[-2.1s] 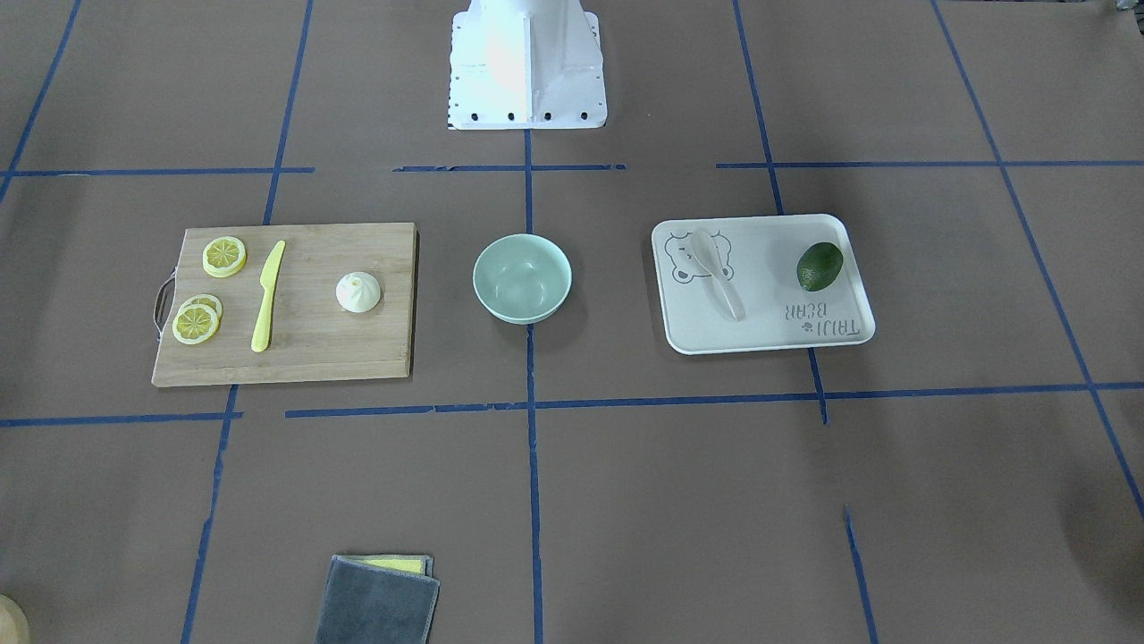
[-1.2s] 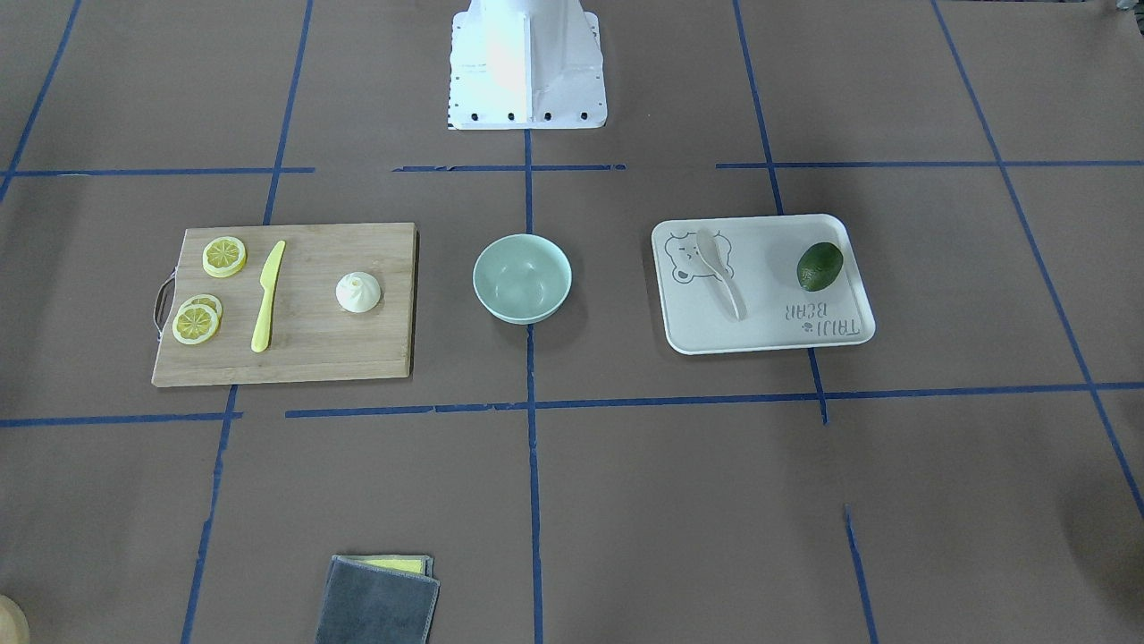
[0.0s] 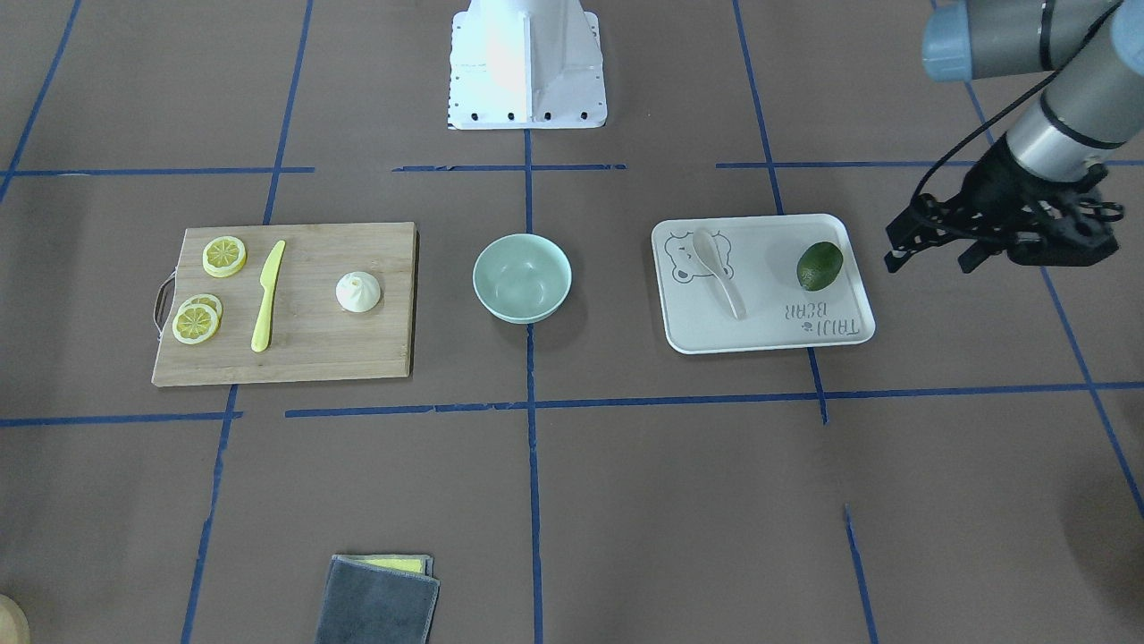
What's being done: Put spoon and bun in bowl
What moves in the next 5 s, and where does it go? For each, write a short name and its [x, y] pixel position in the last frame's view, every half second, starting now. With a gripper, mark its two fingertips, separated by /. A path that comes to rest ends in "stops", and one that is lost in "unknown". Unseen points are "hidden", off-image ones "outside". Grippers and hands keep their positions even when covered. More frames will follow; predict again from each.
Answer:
white soup spoon: [719, 270] [719, 270] [719, 270] [719, 270] [719, 271] [716, 272] [670, 274] [624, 276] [568, 277] [554, 286] [540, 294]
robot's left gripper: [882, 271]/[818, 276] [779, 275]/[723, 288] [753, 276]/[705, 288] [745, 281]/[707, 291] [732, 286]/[718, 290] [727, 283]/[717, 286] [711, 287]/[700, 289] [642, 292]/[632, 294] [578, 295]/[569, 297] [548, 295]/[539, 297] [553, 294]/[527, 299]
robot's right gripper: outside outside outside outside outside outside outside [132, 317]/[60, 320] [237, 310]/[169, 310] [297, 299]/[231, 299] [333, 290]/[269, 291]

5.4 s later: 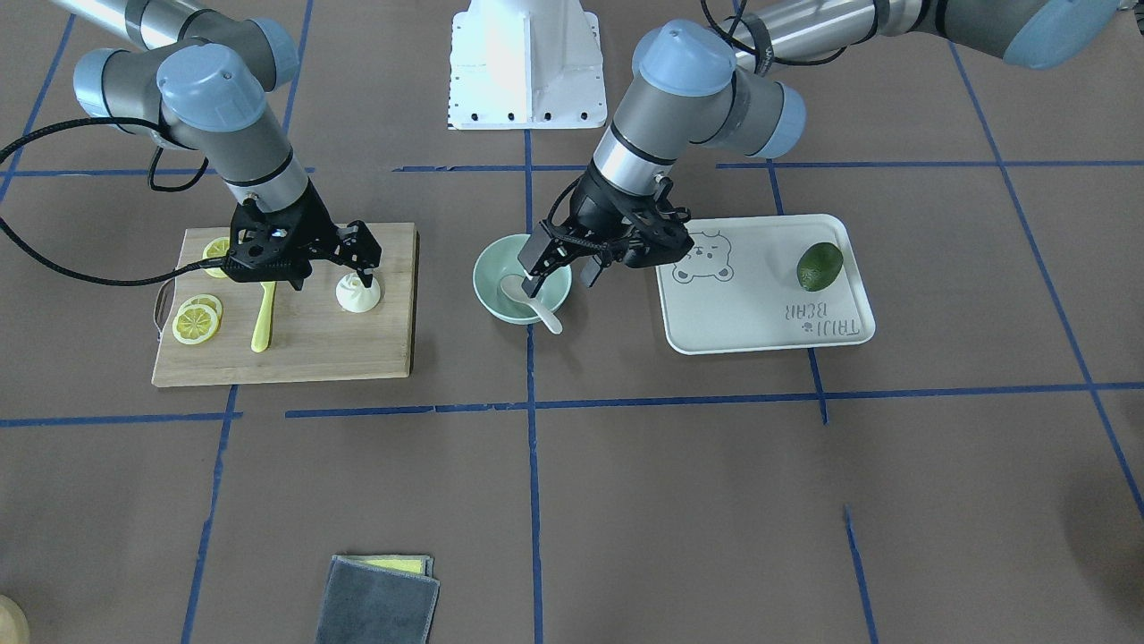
white round bun: [359, 292] [360, 293] [365, 293] [412, 287] [460, 282] [496, 288] [508, 295] stops
robot's left gripper: [582, 284]/[531, 292] [646, 264]/[590, 271] [738, 277]/[680, 284] [874, 301]/[812, 307] [1039, 308]/[967, 311] [1137, 294]/[1058, 293] outside/[1072, 293] outside/[1115, 298] outside outside outside
robot's right gripper: [367, 284]/[304, 287] [379, 287]/[324, 289] [372, 288]/[353, 289] [395, 280]/[384, 281] [462, 274]/[455, 276] [513, 279]/[506, 281] [537, 267]/[504, 274] [547, 245]/[481, 258] [469, 247]/[395, 256] [279, 281]/[194, 296] [28, 302]/outside

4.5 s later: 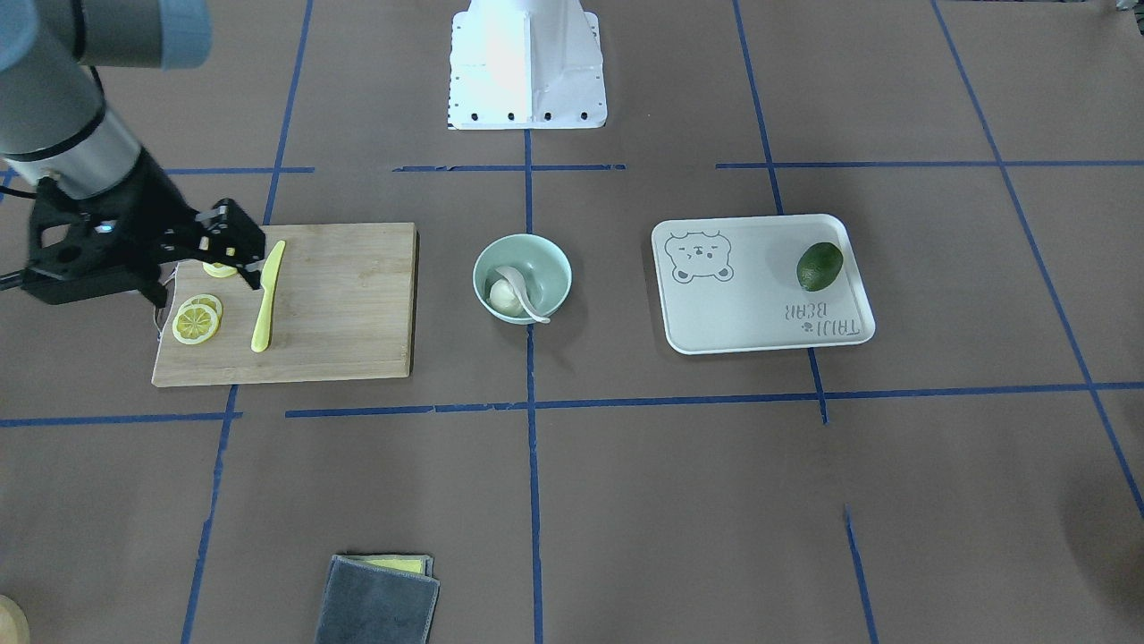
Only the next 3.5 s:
robot's right gripper: [258, 284]/[172, 300] [10, 302]/outside outside outside outside stops

